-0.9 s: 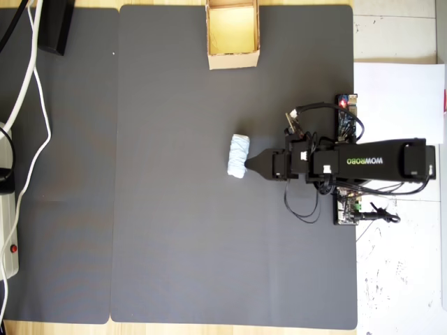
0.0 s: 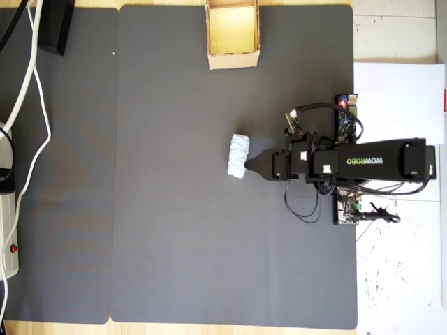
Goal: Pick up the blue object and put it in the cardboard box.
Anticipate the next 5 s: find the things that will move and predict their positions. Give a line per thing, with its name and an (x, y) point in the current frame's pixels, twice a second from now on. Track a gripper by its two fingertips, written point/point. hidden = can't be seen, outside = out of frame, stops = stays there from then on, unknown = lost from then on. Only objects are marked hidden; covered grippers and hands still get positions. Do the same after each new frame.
light blue twine spool: (238, 156) (238, 156) (238, 156) (238, 156) (238, 156) (238, 156) (239, 156) (241, 156) (240, 140) (228, 65) (236, 31)
black robot gripper: (245, 164)/(247, 164) (245, 164)/(247, 164) (244, 162)/(247, 163) (239, 152)/(253, 154) (234, 153)/(255, 156) (228, 152)/(251, 156) (229, 154)/(247, 156) (233, 155)/(248, 157) (232, 137)/(245, 142) (223, 54)/(233, 69) (234, 17)/(241, 38)

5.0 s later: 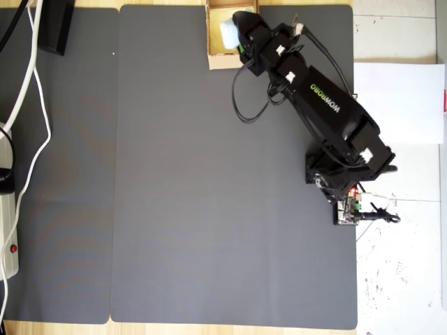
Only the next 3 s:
light blue twine spool: (236, 31) (226, 22) stops
black robot gripper: (234, 17)/(241, 38) (235, 10)/(241, 40) (234, 67)/(240, 86) (233, 124)/(239, 131) (240, 163)/(243, 163) (244, 163)/(247, 163) (244, 163)/(247, 163)

